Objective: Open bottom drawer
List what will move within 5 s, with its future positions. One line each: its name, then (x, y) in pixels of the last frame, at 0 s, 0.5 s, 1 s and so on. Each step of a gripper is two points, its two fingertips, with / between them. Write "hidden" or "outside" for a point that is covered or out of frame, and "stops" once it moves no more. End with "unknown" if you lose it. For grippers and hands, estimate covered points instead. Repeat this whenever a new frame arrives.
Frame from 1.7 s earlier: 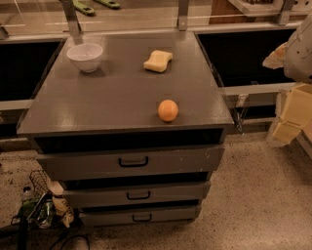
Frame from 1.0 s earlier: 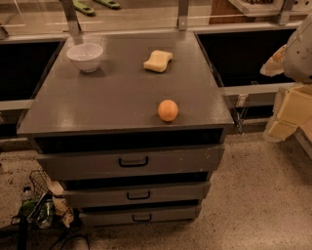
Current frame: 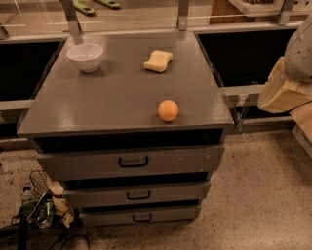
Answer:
robot gripper with yellow fingers: (261, 108)/(259, 102) (249, 130)/(248, 121) (234, 152)/(234, 143) (219, 172)/(219, 164) (205, 188)/(206, 180) (198, 199)/(200, 191) (198, 206)/(200, 197) (194, 227)/(196, 219) (191, 248)/(194, 241) (189, 248)/(192, 247) (187, 248)/(190, 248)

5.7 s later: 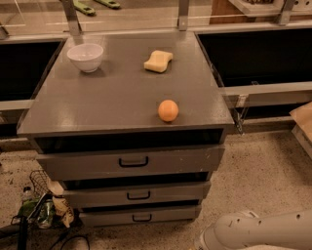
robot gripper with yellow fingers: (184, 248)/(188, 248) (175, 248)/(177, 245) (175, 248)/(177, 243) (170, 242)/(172, 235) (165, 237)/(166, 231) (164, 236)/(165, 229) (164, 235)/(164, 229) (163, 234)/(164, 228) (159, 237)/(167, 226) (153, 242)/(175, 221) (149, 244)/(179, 216)

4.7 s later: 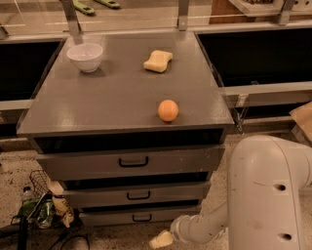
robot gripper with yellow fingers: (151, 245)/(178, 218) (147, 242)/(177, 213) (142, 236)/(171, 206) (141, 235)/(171, 206) (140, 234)/(171, 206) (140, 232)/(171, 206) (138, 229)/(171, 203) (138, 227)/(170, 203) (136, 227)/(168, 203) (134, 227)/(164, 204) (133, 227)/(162, 204)

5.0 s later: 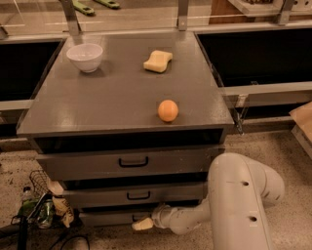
robot gripper with yellow fingers: (133, 227)/(162, 204) (133, 228)/(161, 204) (133, 224)/(160, 203) (133, 225)/(160, 203) (133, 230)/(159, 203) (132, 231)/(159, 203) (134, 234)/(160, 204) (135, 239)/(160, 207) (136, 244)/(161, 210) (137, 248)/(162, 213) (137, 248)/(162, 213)

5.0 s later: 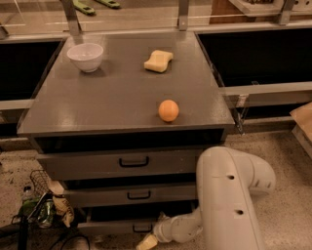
grey drawer with black handle: (140, 221) (140, 223) (140, 224) (140, 225) (140, 226) (140, 226) (140, 228) (140, 229) (140, 230) stops
robot gripper with yellow fingers: (137, 248)/(162, 213) (139, 248)/(162, 217) (141, 248)/(163, 219) (143, 248)/(164, 222) (144, 248)/(165, 223) (145, 248)/(166, 225) (146, 248)/(166, 228) (146, 248)/(166, 229) (146, 248)/(166, 232) (147, 248)/(167, 234) (148, 248)/(167, 236)

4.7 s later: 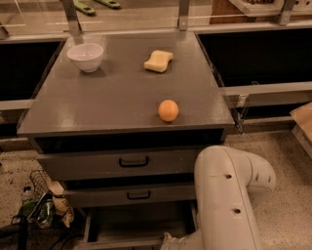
robot gripper with yellow fingers: (147, 248)/(167, 234) (148, 248)/(167, 236) (149, 248)/(167, 239) (149, 248)/(168, 241) (151, 248)/(169, 245) outside outside outside (152, 248)/(169, 246) (152, 248)/(169, 245) (149, 248)/(166, 244)

